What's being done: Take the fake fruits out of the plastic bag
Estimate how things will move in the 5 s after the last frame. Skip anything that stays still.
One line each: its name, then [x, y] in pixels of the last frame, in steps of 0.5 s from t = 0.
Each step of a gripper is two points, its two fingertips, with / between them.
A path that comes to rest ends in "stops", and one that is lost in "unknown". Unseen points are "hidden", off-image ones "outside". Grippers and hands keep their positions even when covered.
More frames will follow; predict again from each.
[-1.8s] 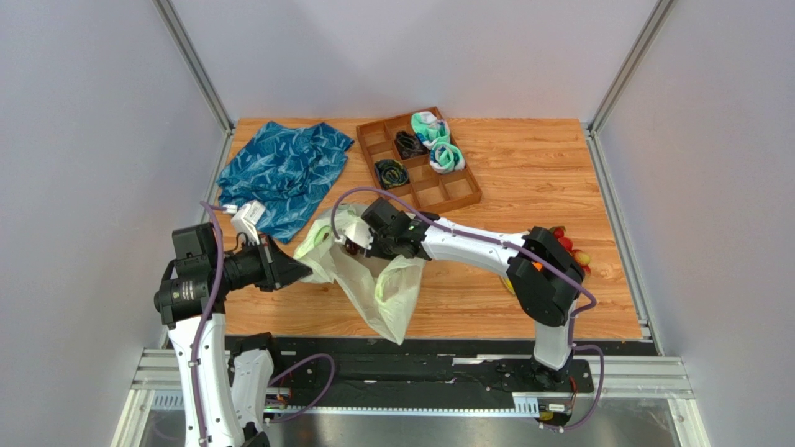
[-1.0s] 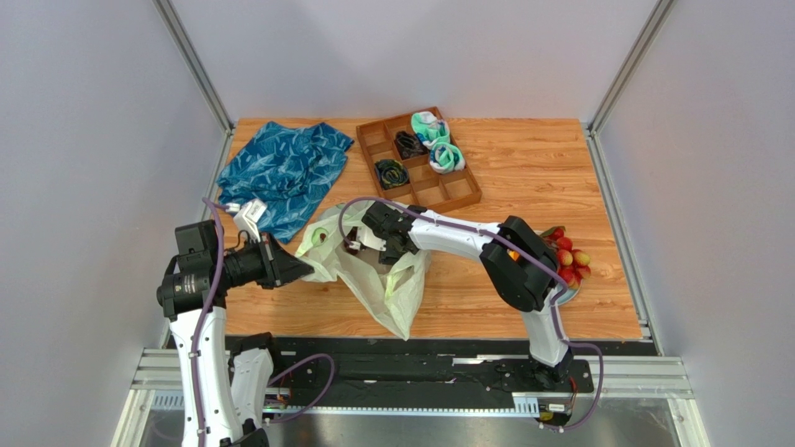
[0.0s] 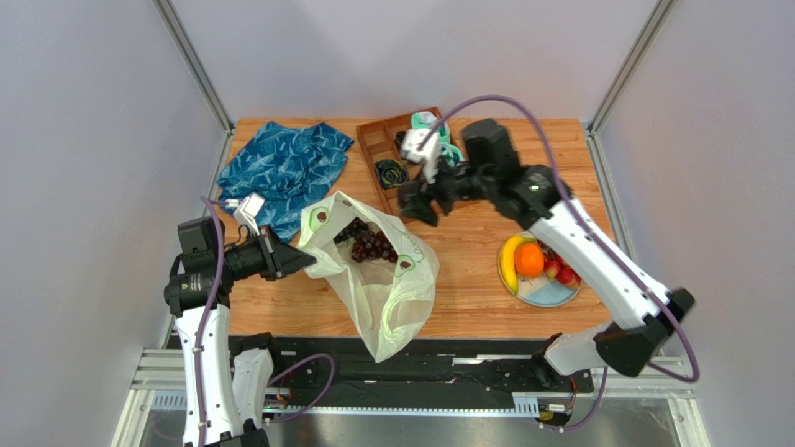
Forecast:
pale green plastic bag: [374, 266] [373, 266] [373, 266] [373, 266] [374, 267] [375, 274] [373, 280] [369, 273] [372, 261] [375, 249] [374, 245]
dark round fruit: [410, 199] hidden hidden hidden [550, 292] [550, 292] hidden hidden [550, 292] stops
red grape bunch: [374, 247] [374, 247] [374, 247] [374, 247] [374, 247] [377, 250] [379, 253] hidden [357, 240] [392, 197] [518, 226]
robot's left gripper: [315, 258]/[315, 258] [315, 252]/[315, 252] [315, 251]/[315, 251] [315, 252]/[315, 252] [317, 258]/[317, 258] [313, 260]/[313, 260] [306, 263]/[306, 263] [308, 266]/[308, 266] [308, 260]/[308, 260] [304, 236]/[304, 236] [305, 235]/[305, 235]
robot's right gripper: [403, 212]/[412, 187] [536, 300]/[550, 278] [551, 310]/[564, 285] [553, 308]/[567, 278] [486, 232]/[508, 193] [377, 258]/[377, 250] [368, 262]/[371, 252] [370, 252]/[374, 235] [361, 227]/[362, 222] [354, 222]/[355, 217] [514, 213]/[517, 209]

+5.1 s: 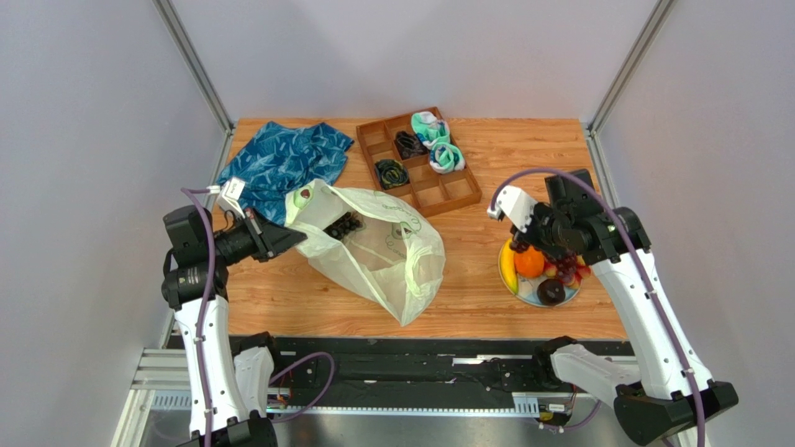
pale green plastic bag: [374, 245] [373, 246] [373, 248] [373, 248] [373, 249] [373, 250] [376, 253] [361, 247] [361, 262] [382, 232] [401, 220]
red grape bunch: [559, 257] hidden [537, 269] hidden [543, 283] stops
robot's left gripper: [305, 234]/[305, 234] [306, 236]/[306, 236] [306, 238]/[306, 238] [306, 239]/[306, 239] [307, 241]/[307, 241] [307, 242]/[307, 242] [309, 251]/[309, 251] [310, 133]/[310, 133] [329, 236]/[329, 236] [354, 136]/[354, 136] [351, 186]/[351, 186]
robot's right gripper: [537, 241]/[539, 236] [554, 263]/[555, 258] [543, 273]/[542, 268] [543, 285]/[534, 261] [543, 277]/[533, 247] [484, 250]/[479, 214] [365, 250]/[365, 237] [383, 226]/[389, 216] [397, 253]/[401, 242] [356, 265]/[364, 244] [376, 250]/[385, 236]

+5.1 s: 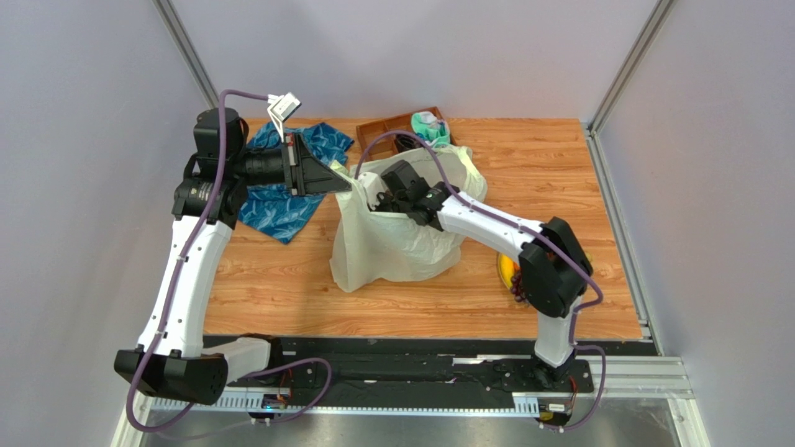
pale green plastic bag: [405, 221] [400, 224] [391, 221] [381, 232] [380, 234] [379, 235] [375, 230] stops
black grape bunch: hidden hidden hidden [356, 222] [399, 175] [515, 131] [564, 213] [570, 237] [570, 229] [559, 237] [554, 247]
robot's left gripper: [352, 186]/[352, 186] [353, 191]/[353, 191] [344, 196]/[344, 196] [338, 206]/[338, 206] [334, 218]/[334, 218] [336, 215]/[336, 215] [333, 203]/[333, 203] [329, 204]/[329, 204] stops
robot's right gripper: [367, 247]/[377, 234] [356, 273]/[377, 255] [353, 266]/[359, 261] [357, 243]/[358, 240] [405, 182]/[406, 179] [523, 125]/[527, 123] [582, 213]/[584, 212] [583, 236]/[585, 235] [585, 223]/[587, 222] [569, 239]/[573, 237] [558, 265]/[572, 258]

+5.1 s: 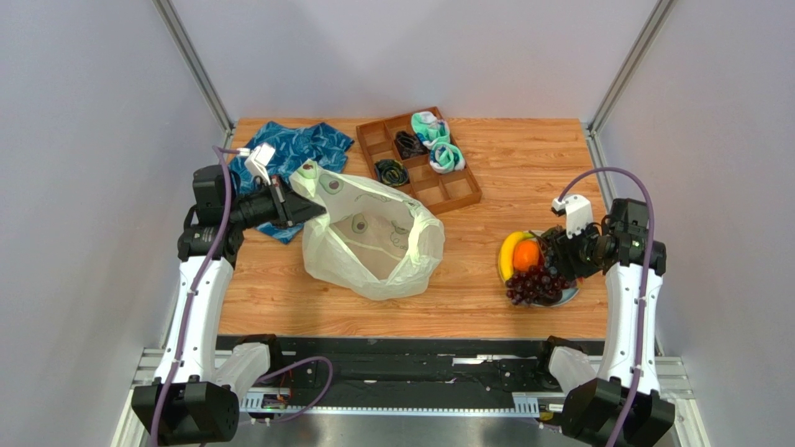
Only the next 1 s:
robot's left gripper: [325, 208]/[325, 208] [325, 207]/[325, 207] [300, 184]/[321, 184]
robot's right gripper: [558, 268]/[574, 260] [556, 228]/[583, 218] [516, 190]/[553, 180]

